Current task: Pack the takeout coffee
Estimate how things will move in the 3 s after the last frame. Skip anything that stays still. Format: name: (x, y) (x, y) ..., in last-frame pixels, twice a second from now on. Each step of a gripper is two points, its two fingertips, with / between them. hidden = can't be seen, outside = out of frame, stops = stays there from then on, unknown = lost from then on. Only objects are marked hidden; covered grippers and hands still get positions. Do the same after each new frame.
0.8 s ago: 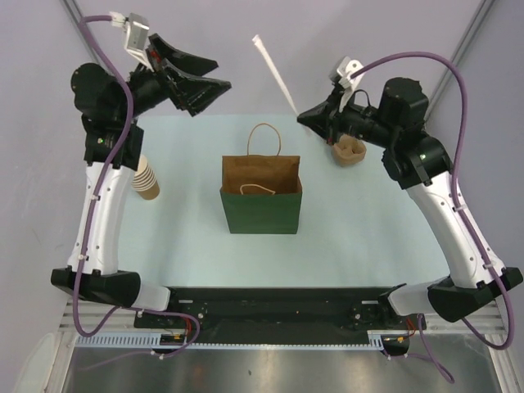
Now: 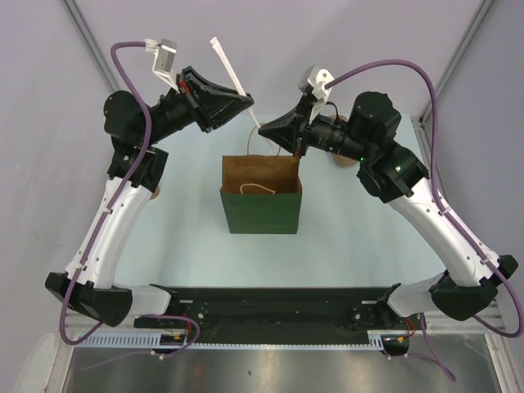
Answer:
white wrapped straw: (243, 94) (240, 114) (249, 143) (251, 173) hidden hidden hidden
robot's left gripper: (251, 95)/(252, 98) (248, 118)/(248, 118) (254, 147)/(254, 147) (259, 172)/(259, 172) (251, 173)/(255, 183) (210, 102)/(230, 125) (183, 157)/(206, 163)
robot's right gripper: (259, 128)/(259, 128) (262, 135)/(281, 109) (298, 127)/(323, 104) (300, 135)/(323, 113) (303, 134)/(326, 113) (320, 119)/(345, 104) (354, 151)/(379, 148)

